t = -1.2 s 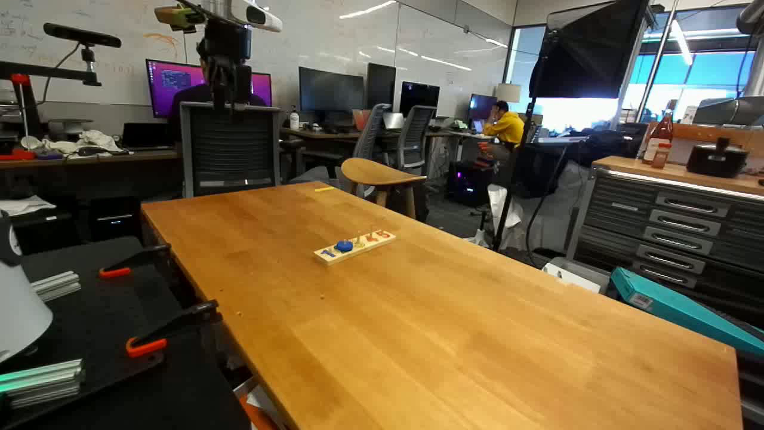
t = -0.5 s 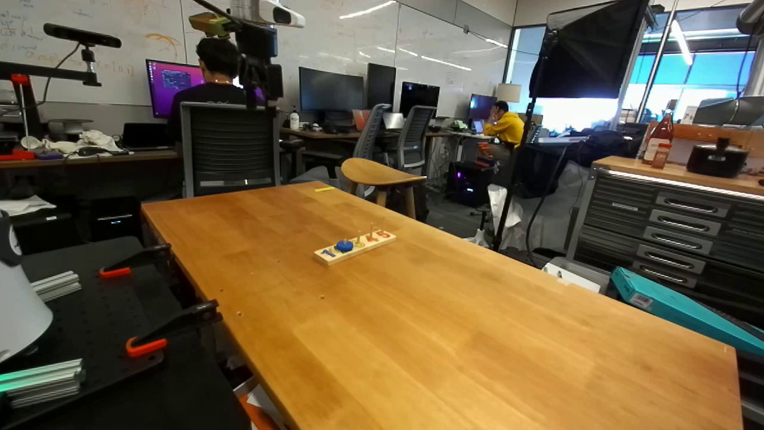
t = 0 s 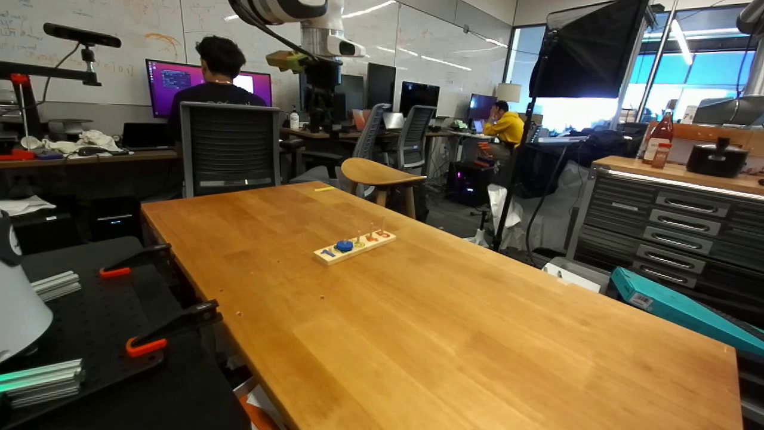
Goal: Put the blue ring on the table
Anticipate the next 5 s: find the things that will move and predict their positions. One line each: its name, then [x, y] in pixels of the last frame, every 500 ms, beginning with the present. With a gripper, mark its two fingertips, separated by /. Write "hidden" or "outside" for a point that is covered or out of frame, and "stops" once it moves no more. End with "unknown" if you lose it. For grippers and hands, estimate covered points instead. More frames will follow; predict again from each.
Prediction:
blue ring: [344, 246] [344, 246] [344, 246] [344, 246] [344, 246] [346, 246] [349, 246] [350, 240] [344, 227] [335, 234] [331, 238]
gripper: [334, 140]/[315, 133] [352, 174]/[333, 167] [357, 182]/[338, 175] [370, 217]/[352, 209] [361, 246]/[344, 235] [354, 256]/[340, 244] [355, 252]/[347, 245] [354, 249]/[347, 243] [347, 229]/[340, 223] [335, 244]/[329, 238] [334, 245]/[327, 239]

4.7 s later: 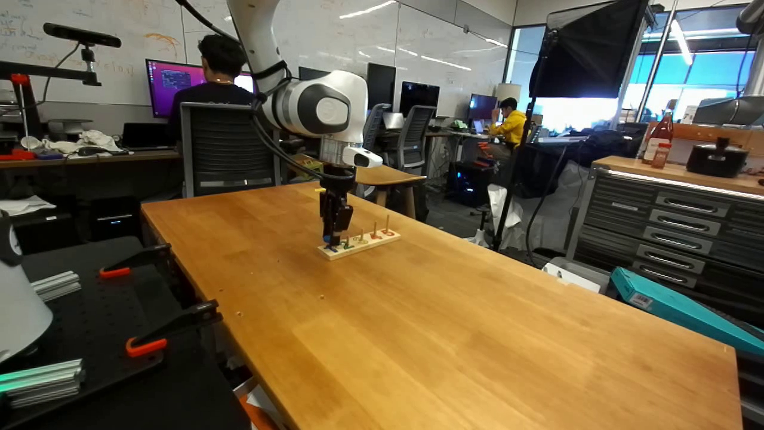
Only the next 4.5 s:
blue ring: [332, 239] [330, 237] [324, 234] [311, 227] [316, 225] [356, 234] [390, 243] [387, 257] [386, 266] [386, 266]
wooden number peg board: [359, 244] [358, 243] [353, 241] [342, 236] stops
gripper: [334, 245]/[328, 239] [333, 245]/[327, 239] [327, 242]/[321, 236] [310, 234]/[307, 228] [314, 228]/[311, 221] [357, 224]/[353, 218] [392, 254]/[388, 246] [387, 273]/[383, 264] [376, 228]/[366, 214] [345, 161]/[328, 152]

